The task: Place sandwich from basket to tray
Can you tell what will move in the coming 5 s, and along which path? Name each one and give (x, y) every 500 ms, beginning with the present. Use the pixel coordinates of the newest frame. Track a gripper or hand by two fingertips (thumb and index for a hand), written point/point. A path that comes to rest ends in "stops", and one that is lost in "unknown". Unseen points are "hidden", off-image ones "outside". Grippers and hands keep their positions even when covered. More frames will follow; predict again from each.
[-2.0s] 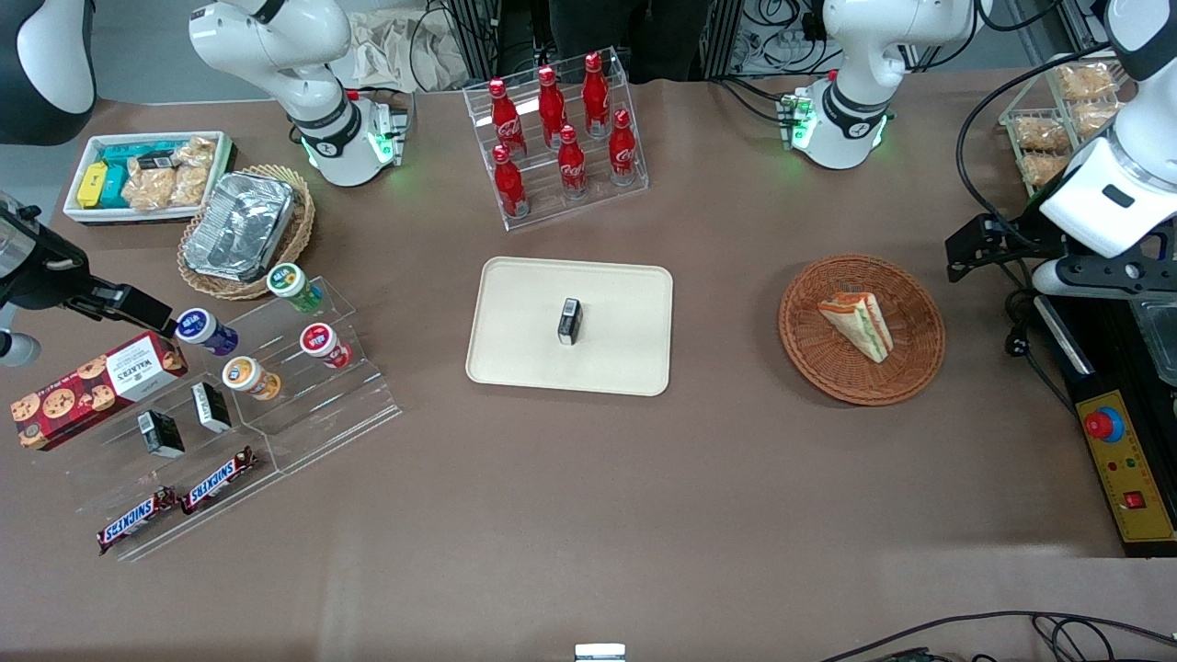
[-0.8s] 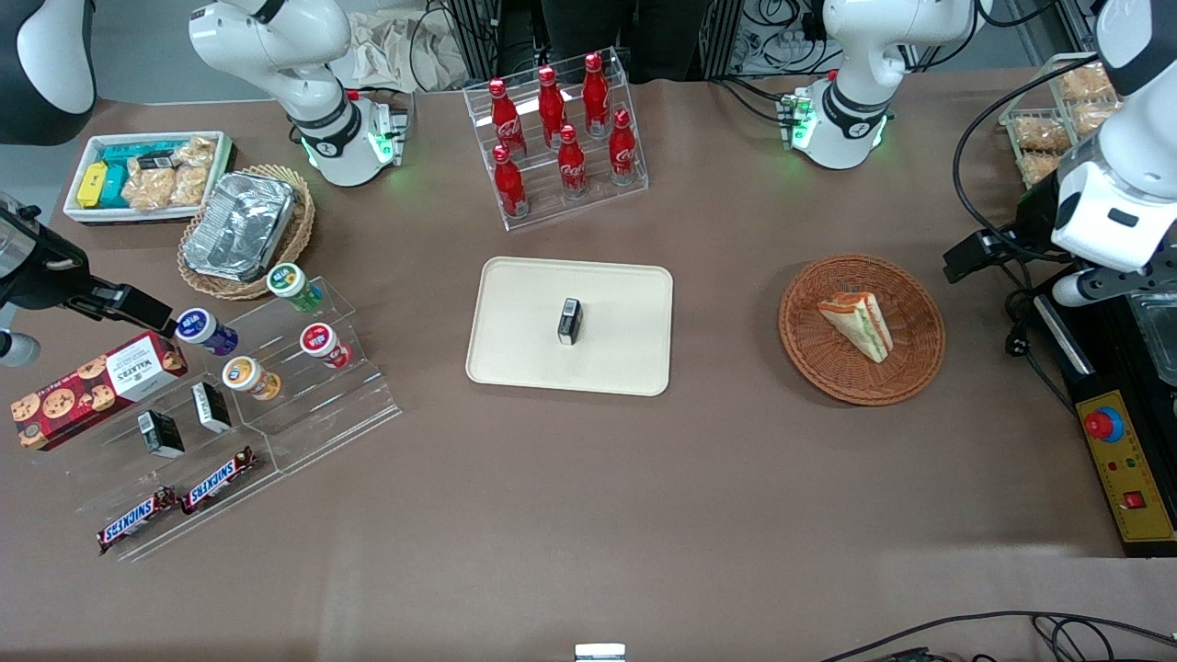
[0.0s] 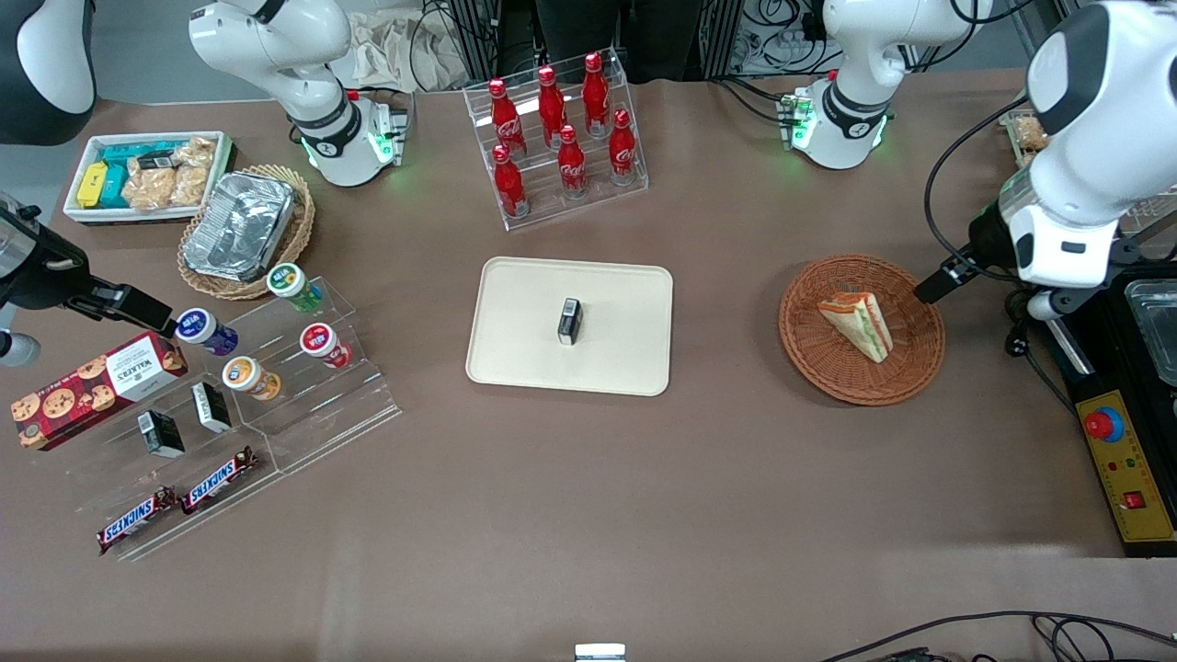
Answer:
triangular sandwich: (857, 324) (857, 324) (857, 324) (857, 324) (857, 324) (858, 327) (858, 330) (864, 331) (896, 315) (884, 307) (813, 302)
gripper: (924, 298)/(969, 261) (892, 309)/(928, 272) (873, 311)/(905, 276) (861, 314)/(891, 281) (852, 325)/(881, 292) (847, 332)/(875, 299) (847, 331)/(864, 311) (855, 329)/(864, 318) (883, 305)/(892, 299) (896, 291)/(908, 287) (801, 269)/(814, 268)

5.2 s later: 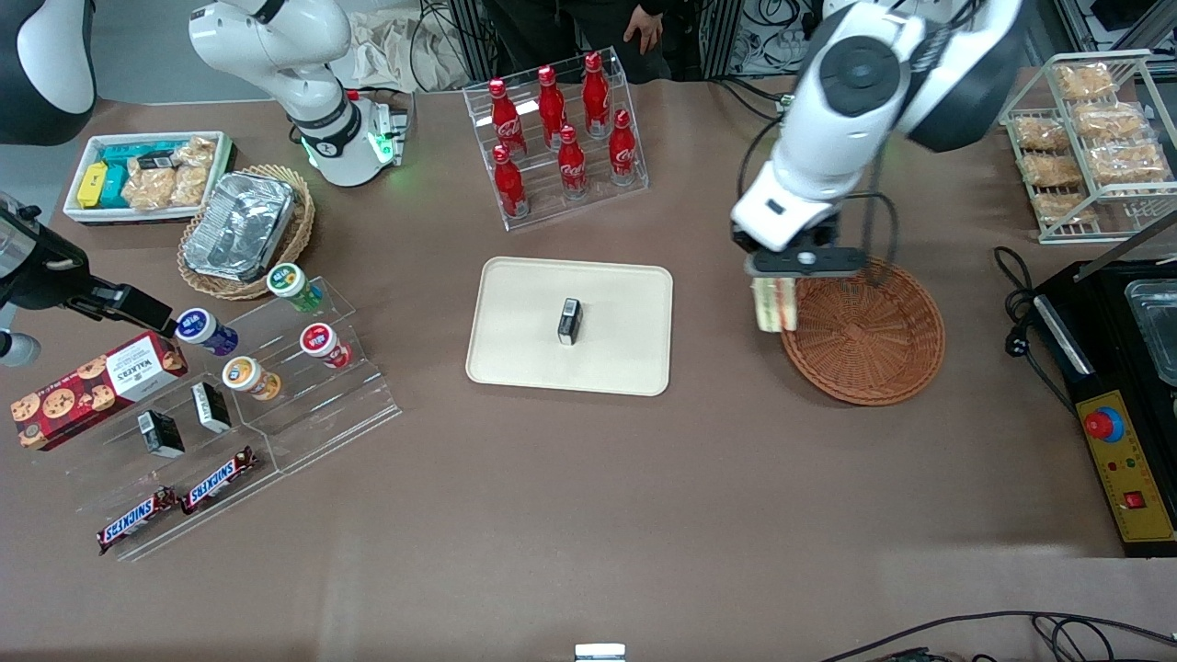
triangular sandwich: (774, 300) (706, 303) (685, 313) (664, 323) (644, 332) stops
human hand: (627, 39)/(644, 52) (642, 31)/(649, 37) (648, 33)/(654, 39) (653, 34)/(660, 42) (660, 35)/(665, 44) outside outside outside outside outside outside
gripper: (763, 261)/(776, 260) (696, 270)/(707, 270) (670, 283)/(680, 284) (653, 295)/(662, 296) (635, 306)/(645, 307) (628, 311)/(648, 314) (627, 316)/(678, 320) (705, 313)/(762, 315) (782, 298)/(846, 294) (900, 242)/(974, 241) (897, 239)/(973, 245)

